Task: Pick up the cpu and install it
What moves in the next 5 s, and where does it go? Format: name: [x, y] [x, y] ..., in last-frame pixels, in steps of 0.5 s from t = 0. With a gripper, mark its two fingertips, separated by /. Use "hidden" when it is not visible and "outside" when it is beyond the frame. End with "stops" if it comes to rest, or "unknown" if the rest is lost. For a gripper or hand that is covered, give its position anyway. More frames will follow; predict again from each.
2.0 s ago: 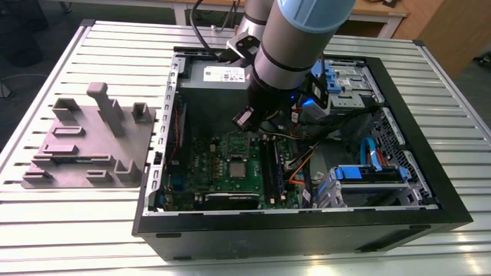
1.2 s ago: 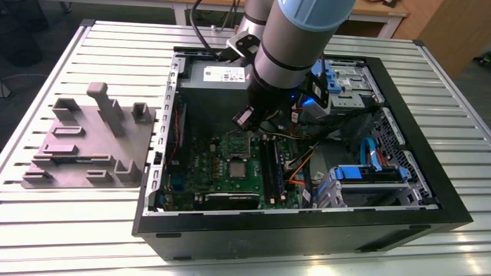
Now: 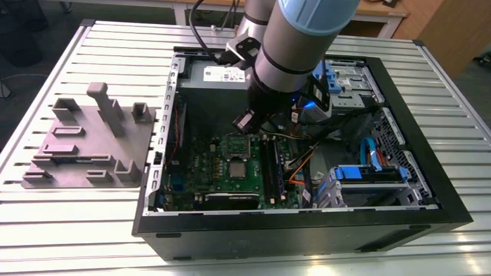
gripper: [254, 129]/[254, 129] [254, 130]/[254, 130] [254, 132]/[254, 132] [254, 133]/[254, 133] [254, 134]/[254, 134] [254, 136]/[254, 136] stops

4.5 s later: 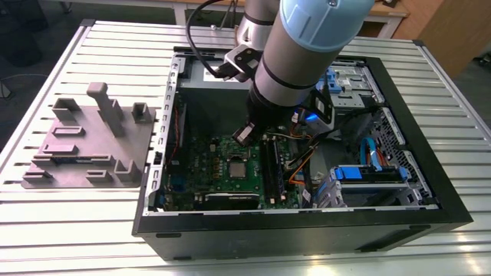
metal CPU socket load plate: [238, 152] [238, 152] [238, 152] [238, 152] [238, 153] [238, 157] [237, 163] [237, 169] stops

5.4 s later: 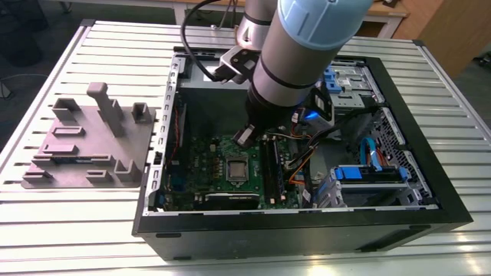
gripper: [252, 141]/[252, 141] [254, 139]/[254, 139] [257, 137]/[257, 137] [258, 135]/[258, 136] stops

